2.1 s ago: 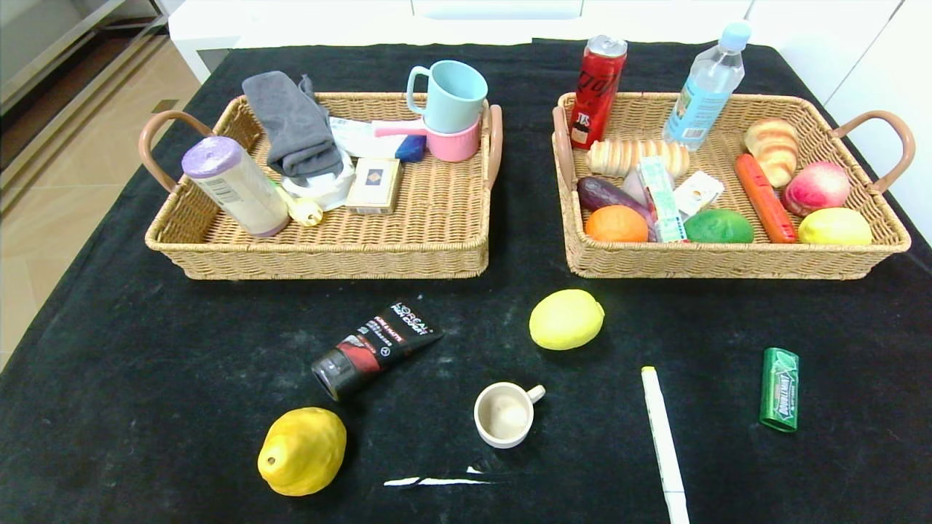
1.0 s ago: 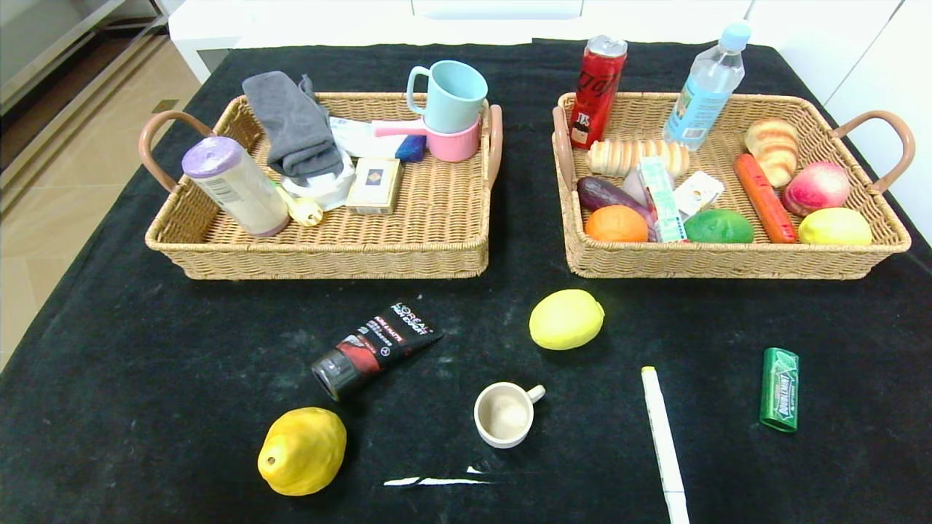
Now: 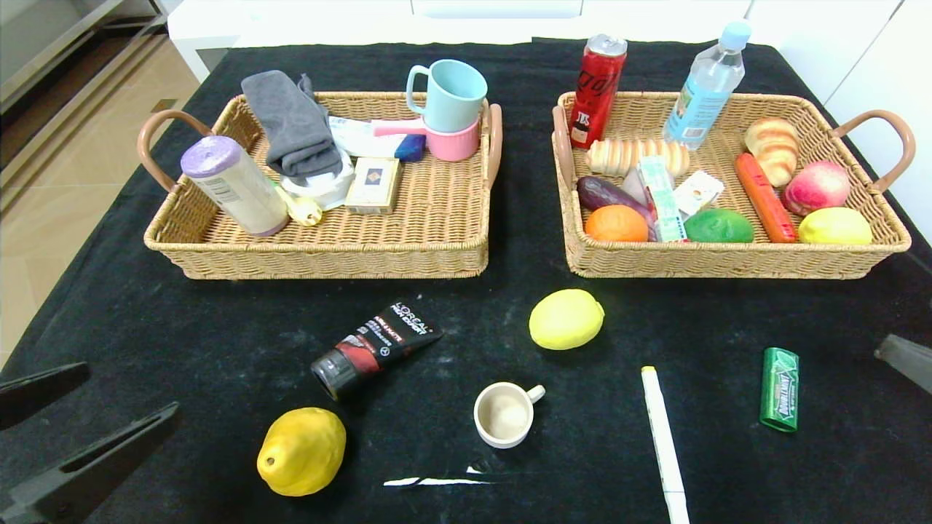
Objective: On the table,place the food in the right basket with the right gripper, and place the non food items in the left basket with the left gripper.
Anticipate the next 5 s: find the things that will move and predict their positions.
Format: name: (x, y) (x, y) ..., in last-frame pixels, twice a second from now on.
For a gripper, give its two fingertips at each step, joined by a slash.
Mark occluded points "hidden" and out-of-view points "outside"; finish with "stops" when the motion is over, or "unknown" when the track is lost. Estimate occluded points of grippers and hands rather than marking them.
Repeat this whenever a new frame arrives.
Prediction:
robot's left gripper: (87, 373)/(176, 413) (233, 327)/(300, 378) (280, 304)/(347, 348) (297, 299)/(365, 340) (296, 306)/(362, 351) (290, 311)/(356, 357) (284, 311)/(351, 358) stops
robot's right gripper: (901, 358)/outside (757, 323)/(814, 283) (709, 324)/(773, 287) (704, 327)/(768, 291) (733, 343)/(813, 323) (778, 358)/(872, 372) (750, 369)/(843, 393) (736, 380)/(826, 407) (742, 386)/(814, 408) (762, 396)/(790, 405) (761, 398)/(789, 406)

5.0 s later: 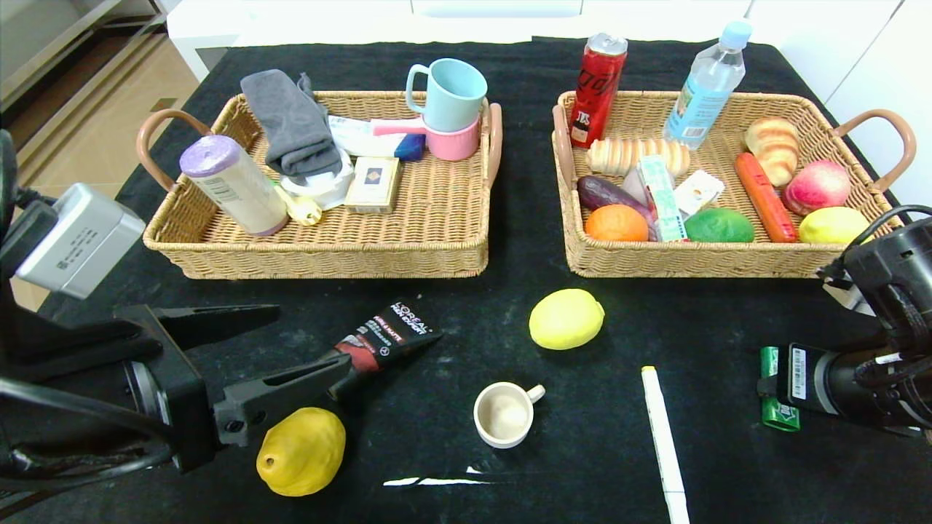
green gum container: (781, 389) (776, 389) (792, 356) (798, 273) (789, 189) (781, 149) (767, 152) (751, 167) (735, 190) (723, 194) (719, 195)
robot's left gripper: (283, 314)/(350, 364) (283, 315)/(350, 365) (280, 313)/(348, 361) (277, 311)/(345, 362) (274, 310)/(343, 363) (274, 311)/(342, 363) (271, 308)/(339, 361) (269, 308)/(337, 362) (269, 309)/(337, 364) (269, 309)/(337, 365) (257, 302)/(326, 363)
robot's right gripper: (761, 398)/(789, 406) (759, 397)/(786, 405) (774, 371)/(801, 379) (781, 288)/(809, 294) (773, 201)/(799, 209) (765, 149)/(788, 157) (745, 158)/(766, 166) (736, 169)/(757, 176) (724, 163)/(772, 180) (689, 198)/(760, 213) (627, 255)/(713, 265)

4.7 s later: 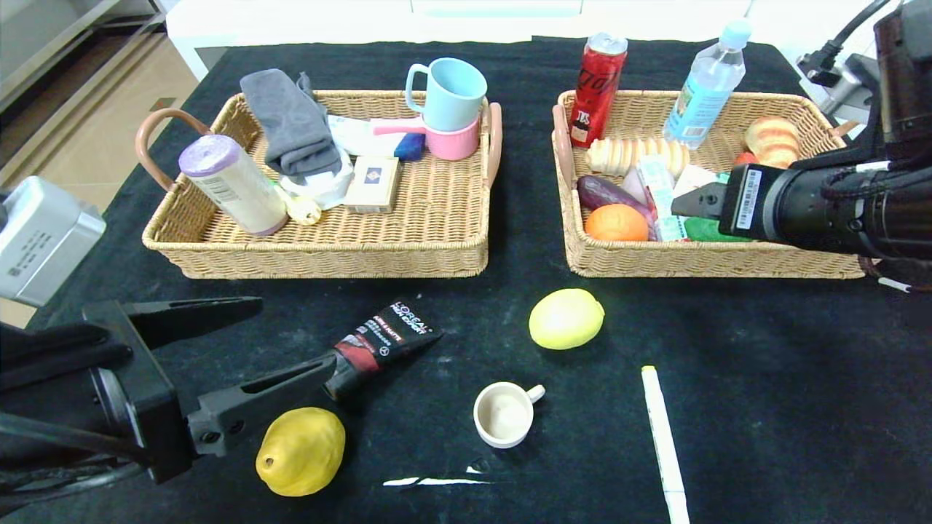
yellow lemon: (566, 319) (566, 319) (566, 319) (566, 319) (566, 319) (566, 319) (566, 319) (566, 320) (566, 321) (568, 322) (592, 313)
robot's right gripper: (675, 209)/(752, 223) (600, 282)/(688, 289) (546, 313)/(635, 312) (526, 327)/(615, 323) (514, 317)/(601, 316) (517, 324)/(602, 321) (518, 326)/(600, 323) (522, 325)/(591, 323) (525, 327)/(588, 325) (526, 327)/(588, 325) (548, 322)/(615, 314)

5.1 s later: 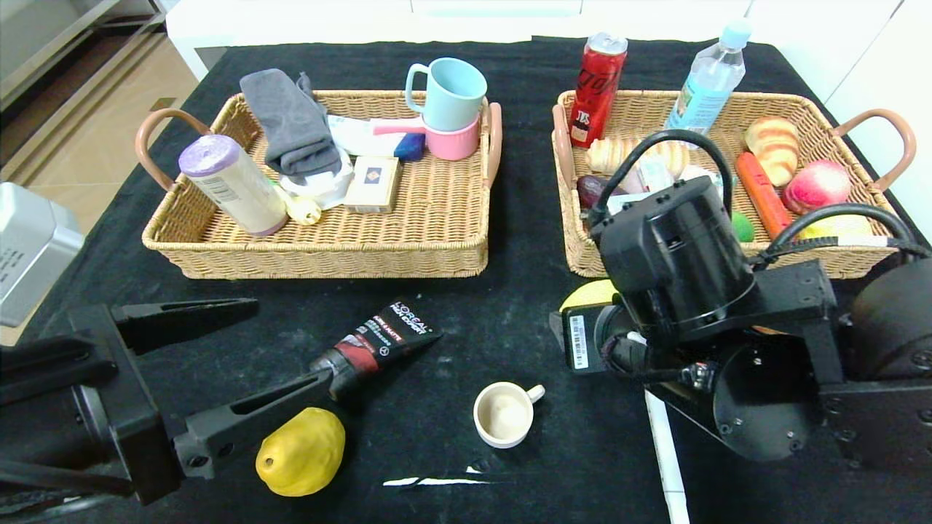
yellow lemon: (596, 311) (650, 279) (711, 236) (756, 201) hidden hidden hidden (753, 193) stops
robot's right gripper: (553, 324)/(620, 315) (599, 304)/(668, 294) (660, 249)/(733, 245) (708, 204)/(782, 205) (719, 168)/(787, 172) (713, 167)/(777, 172) (709, 166)/(779, 172) (705, 165)/(785, 171) (708, 192)/(797, 195) (703, 283)/(802, 279) (673, 382)/(768, 367)

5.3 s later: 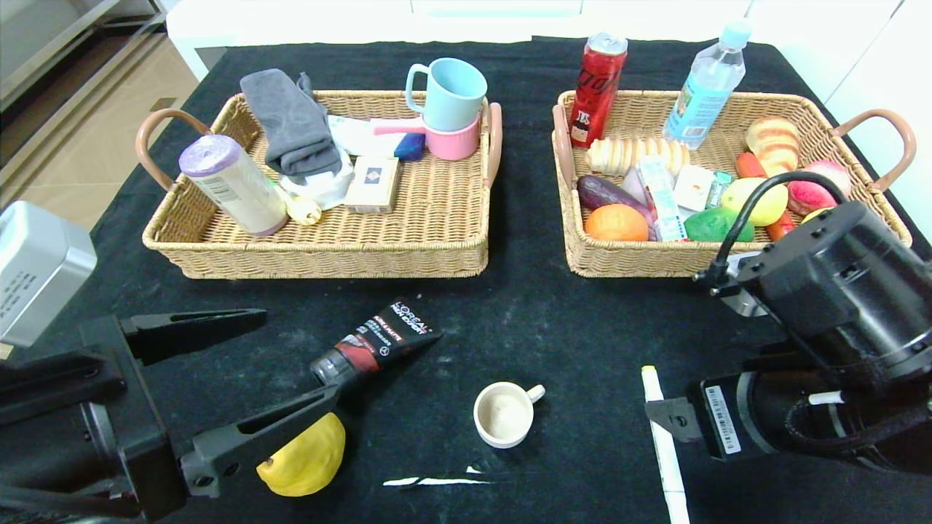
white marker with yellow ends: (664, 448) (664, 448) (664, 448) (667, 449) (669, 449) (665, 439) (632, 388) (599, 337) (543, 307) (473, 323) (447, 344)
robot's left gripper: (271, 320)/(338, 394) (268, 317)/(336, 392) (269, 318)/(336, 393) (269, 319)/(337, 395) (269, 319)/(336, 395) (269, 320)/(336, 395) (269, 319)/(336, 394) (269, 318)/(336, 393) (258, 309)/(328, 383) (239, 295)/(310, 370) (233, 292)/(305, 365)
robot's right gripper: (654, 416)/(748, 395) (629, 441)/(719, 420) (620, 446)/(709, 425) (641, 442)/(689, 431) (659, 440)/(670, 437) (656, 445)/(667, 442) (651, 428)/(662, 426) (618, 341)/(630, 339) (534, 291)/(546, 289) (461, 314)/(474, 313) (428, 329)/(440, 329)

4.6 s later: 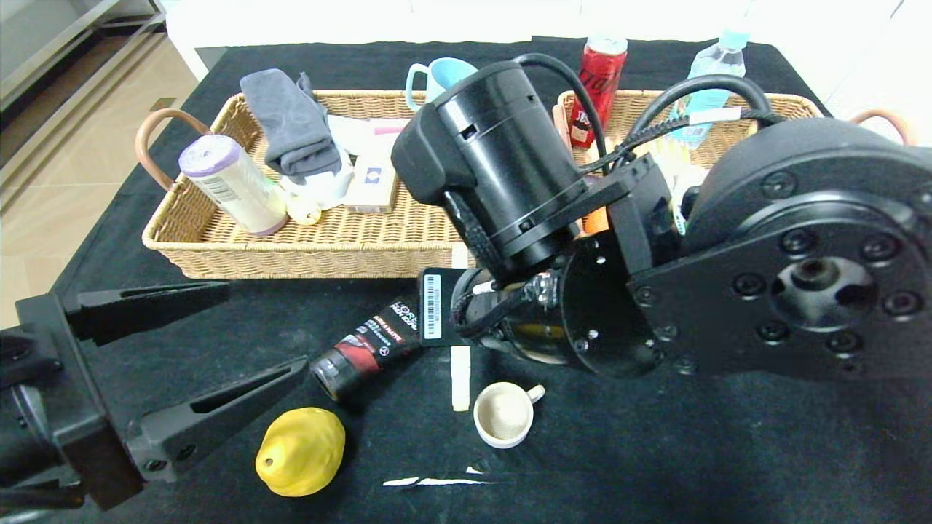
white marker with yellow ends: (460, 327) (444, 348) (444, 353) (445, 357) stops
robot's left gripper: (236, 294)/(308, 368) (231, 292)/(304, 363) (226, 287)/(300, 356) (227, 287)/(301, 356) (229, 288)/(302, 356) (232, 291)/(305, 359) (238, 294)/(311, 363) (241, 298)/(313, 367) (253, 308)/(324, 376) (235, 294)/(312, 359) (184, 345)/(261, 409)
robot's right gripper: (449, 316)/(462, 316) (426, 330)/(439, 330) (427, 341)/(439, 341) (425, 344)/(442, 343) (395, 349)/(461, 347) (409, 335)/(495, 330) (473, 361)/(542, 325) (568, 364)/(602, 304) (603, 374)/(633, 298) (618, 380)/(650, 309) (623, 394)/(654, 320)

